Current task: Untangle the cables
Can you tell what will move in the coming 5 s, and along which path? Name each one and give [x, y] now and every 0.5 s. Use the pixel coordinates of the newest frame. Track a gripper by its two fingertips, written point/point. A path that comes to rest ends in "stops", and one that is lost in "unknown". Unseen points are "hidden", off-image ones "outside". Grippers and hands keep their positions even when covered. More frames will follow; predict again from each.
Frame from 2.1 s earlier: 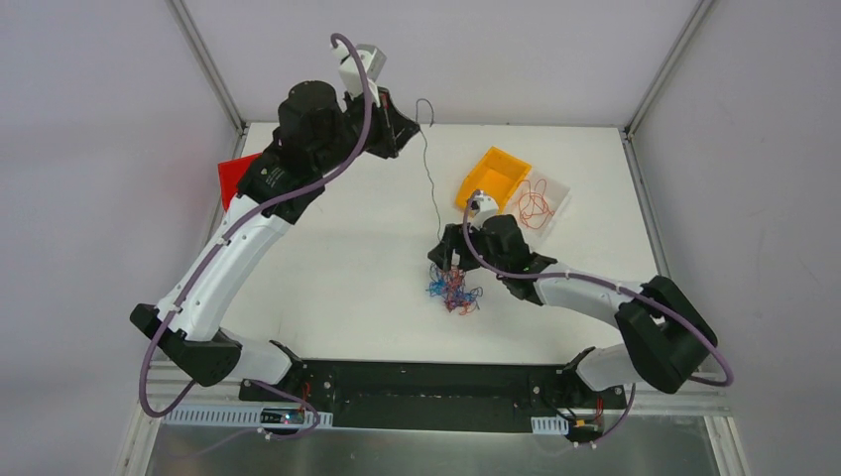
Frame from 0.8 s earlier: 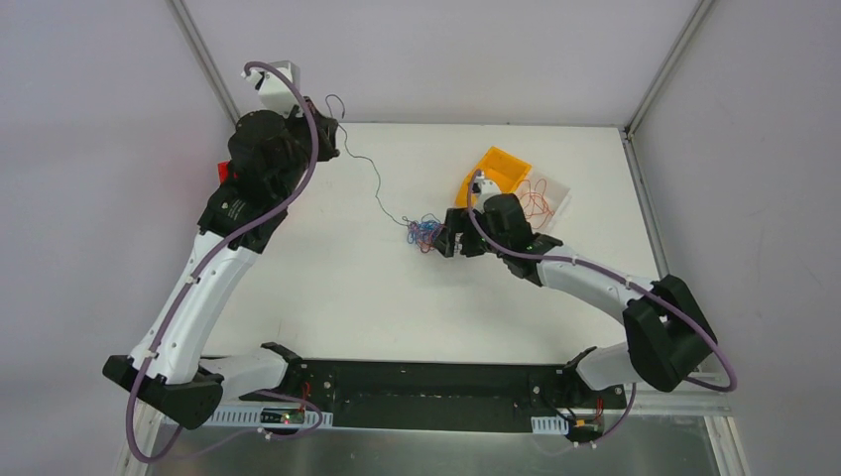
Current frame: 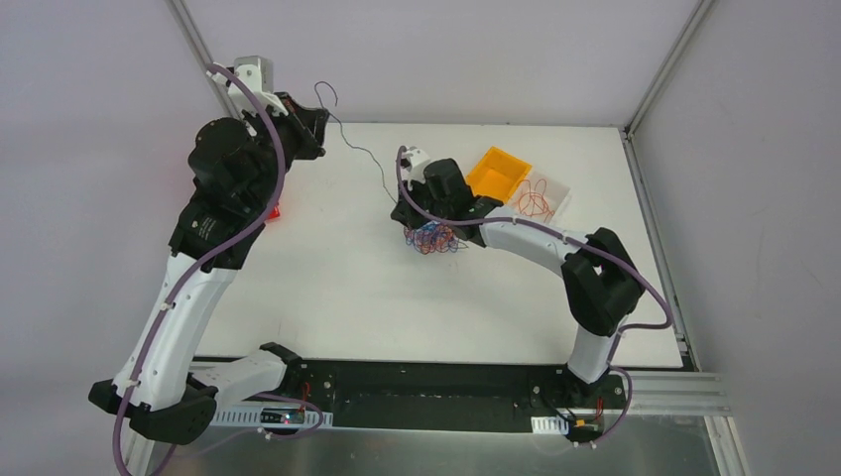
dark purple cable: [376, 166] [392, 180] [409, 194] [414, 179] [429, 197] [436, 209] [438, 217] [441, 224] [433, 241] stops
tangle of multicoloured cables: [434, 237] [439, 244] [444, 251] [437, 231] [457, 256] [460, 264] [455, 261] [451, 258] [448, 260] [441, 258] [439, 260]
blue cable: [432, 237] [439, 240] [447, 244] [442, 230] [459, 255] [461, 261] [457, 259] [452, 257] [450, 256] [443, 256] [443, 258]
robot's left gripper: [325, 108]/[326, 108] [357, 185]/[357, 185] [358, 186]/[358, 186] [361, 183]/[361, 183] [381, 185]/[382, 185] [430, 204]/[431, 204] [434, 197]/[445, 203] [443, 200]/[443, 200] stops
robot's right gripper: [393, 215]/[393, 215] [408, 166]/[408, 166] [437, 172]/[437, 172] [453, 153]/[453, 153] [447, 172]/[447, 172] [435, 184]/[435, 184] [431, 182]/[431, 182] [426, 182]/[429, 183] [446, 216]/[464, 218] [452, 236]/[469, 235] [430, 237]/[450, 229]

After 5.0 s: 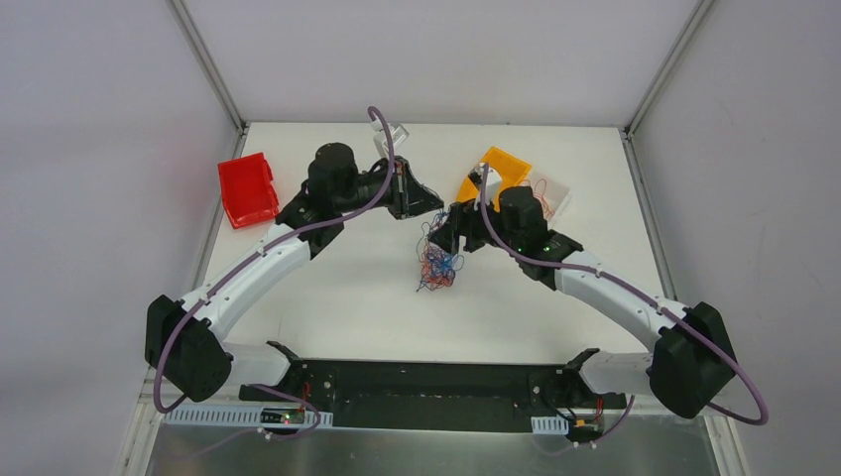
dark purple cable: [435, 242] [433, 238] [409, 208] [385, 204] [364, 209] [364, 223] [372, 220] [373, 220] [376, 223] [374, 225] [365, 210]
tangle of multicoloured cables: [439, 260] [433, 258] [442, 262] [454, 264] [466, 265] stops
blue cable: [443, 258] [438, 258] [454, 266] [465, 270] [474, 272] stops
robot's left gripper: [444, 201]/[444, 201] [445, 202]/[445, 202] [386, 166]/[387, 166] [322, 155]/[322, 155] [349, 174]/[349, 174] [362, 201]/[364, 201] [349, 207]/[385, 203] [357, 220]/[391, 217] [371, 228]/[380, 227] [375, 229]/[375, 229] [354, 212]/[355, 212]
robot's right gripper: [430, 236]/[449, 228] [434, 223]/[434, 223] [466, 251]/[466, 251] [515, 256]/[515, 256] [485, 257]/[514, 267] [478, 249]/[508, 258] stops

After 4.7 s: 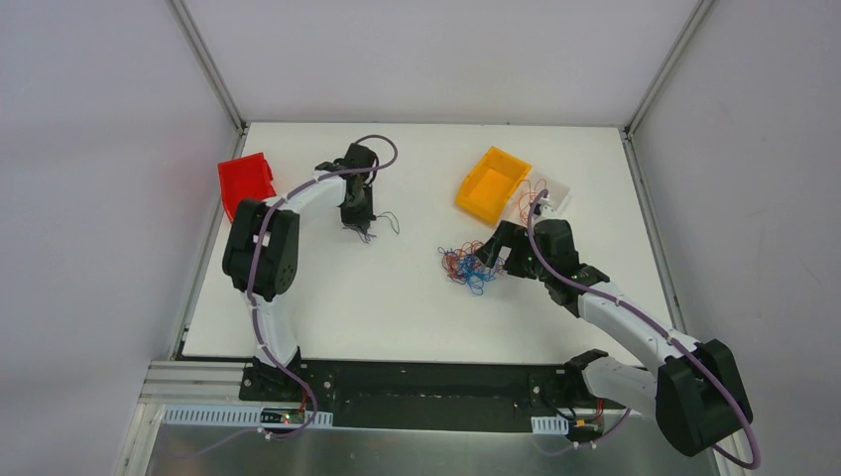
dark purple cable: [372, 226] [336, 203] [265, 190] hidden [272, 202] [306, 210] [317, 212] stops
red plastic bin: [248, 189] [248, 189] [248, 189] [248, 189] [263, 193] [303, 203] [314, 205] stops
robot's left gripper: [366, 229]/[366, 229] [337, 198]/[338, 198] [248, 183]/[248, 182] [238, 187]/[238, 187] [270, 203]/[270, 203] [310, 212]/[310, 212] [305, 204]/[309, 202] [299, 202]/[314, 195] [292, 183]/[326, 169] [324, 208]/[364, 202] [366, 229]/[400, 232]

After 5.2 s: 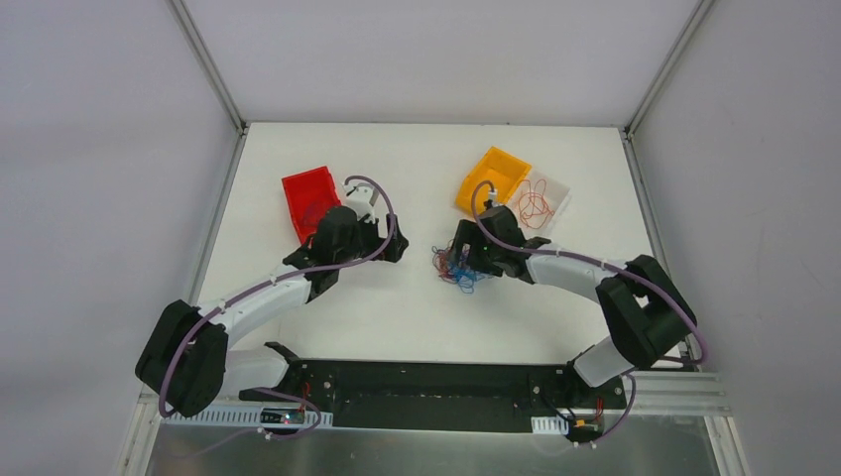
tangle of multicoloured cables: [460, 267] [448, 266] [448, 266] [449, 266] [447, 266] [447, 267] [447, 267] [446, 268] [447, 267] [435, 251] [443, 247]
blue cable: [467, 272] [452, 271] [452, 271] [452, 271] [450, 272] [449, 273] [449, 274] [449, 274] [451, 272] [466, 253] [486, 245]
robot's left gripper: [375, 233]/[407, 240] [390, 234]/[419, 244] [412, 224]/[440, 236] [423, 246]/[445, 257] [431, 244]/[450, 254] [441, 248]/[442, 248] [436, 249]/[437, 249] [433, 250]/[433, 250] [430, 249]/[431, 249] [399, 233]/[399, 234] [357, 223]/[357, 223]
robot's right gripper: [447, 259]/[475, 266] [458, 244]/[487, 250] [486, 254]/[515, 263] [473, 255]/[498, 260] [460, 273]/[474, 274] [454, 278]/[475, 280] [459, 278]/[474, 278] [463, 284]/[476, 284] [473, 283]/[473, 283] [513, 266]/[513, 266] [570, 260]/[570, 260]

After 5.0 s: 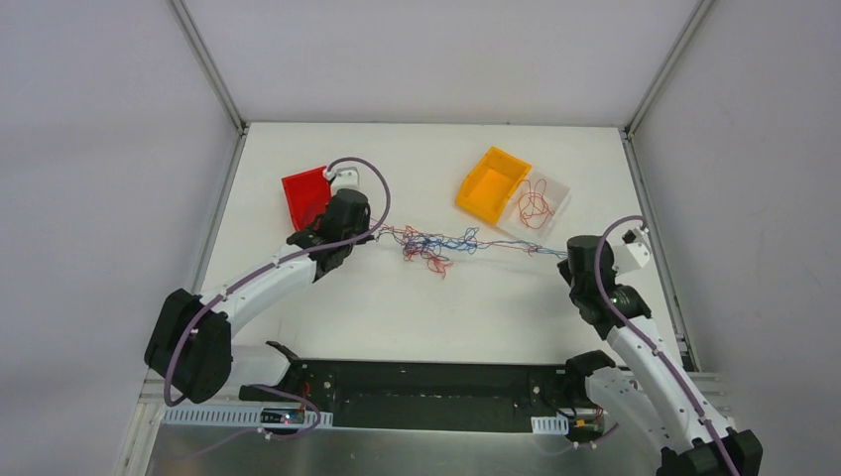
tangle of multicoloured cables: [444, 247] [448, 256] [442, 260] [442, 260] [442, 260] [442, 260] [442, 260] [441, 260] [437, 256] [450, 255] [457, 262]
blue cable: [488, 245] [512, 262] [483, 268] [480, 268] [480, 268] [480, 268] [480, 268] [478, 266] [466, 251] [466, 238] [469, 233]
robot's left gripper: [355, 223]/[356, 223] [326, 223]/[327, 223] [363, 228]/[391, 233] [410, 239]/[434, 249] [412, 241]/[435, 252] [410, 236]/[433, 249] [407, 233]/[430, 246] [406, 232]/[429, 245] [406, 232]/[429, 244] [403, 230]/[426, 245] [410, 224]/[430, 243]
robot's right gripper: [573, 260]/[573, 260] [578, 262]/[578, 262] [526, 253]/[548, 270] [483, 269]/[505, 274] [497, 257]/[497, 257] [483, 202]/[504, 202] [482, 257]/[510, 259] [487, 259]/[499, 260] [487, 238]/[487, 238] [480, 208]/[480, 208] [478, 180]/[478, 180]

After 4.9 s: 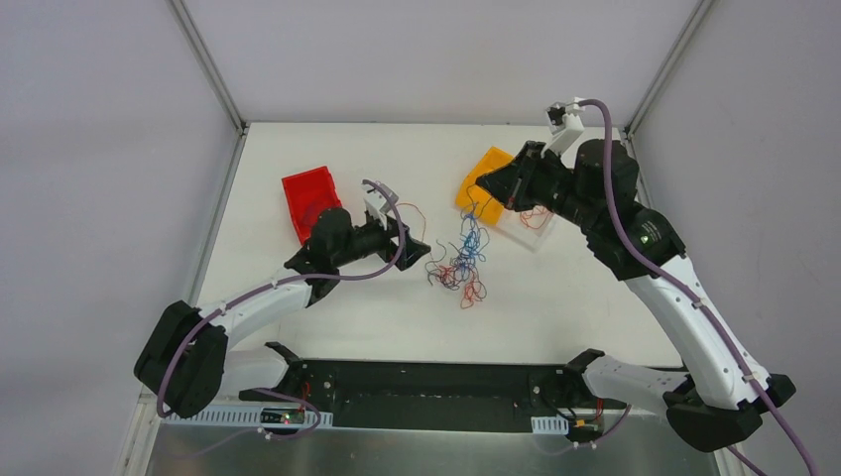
tangle of multicoloured cables: [457, 262] [454, 261] [453, 260] [447, 257] [440, 258] stops
blue cable: [469, 233] [466, 232] [463, 227] [468, 213] [508, 193] [522, 195] [500, 191] [494, 177] [488, 162] [487, 171] [485, 191]
robot's left gripper: [410, 227]/[430, 245] [425, 222]/[442, 243] [455, 223]/[465, 237] [454, 214]/[468, 225] [431, 246]/[446, 250] [398, 231]/[411, 235] [364, 238]/[386, 243] [353, 240]/[383, 248] [351, 237]/[386, 247] stops
robot's right gripper: [479, 179]/[479, 179] [473, 188]/[473, 188] [469, 178]/[469, 178] [473, 164]/[473, 164] [526, 121]/[526, 121] [546, 153]/[546, 153] [508, 151]/[508, 151] [503, 127]/[503, 127] [498, 128]/[498, 128] [505, 143]/[505, 143] [493, 168]/[510, 175]

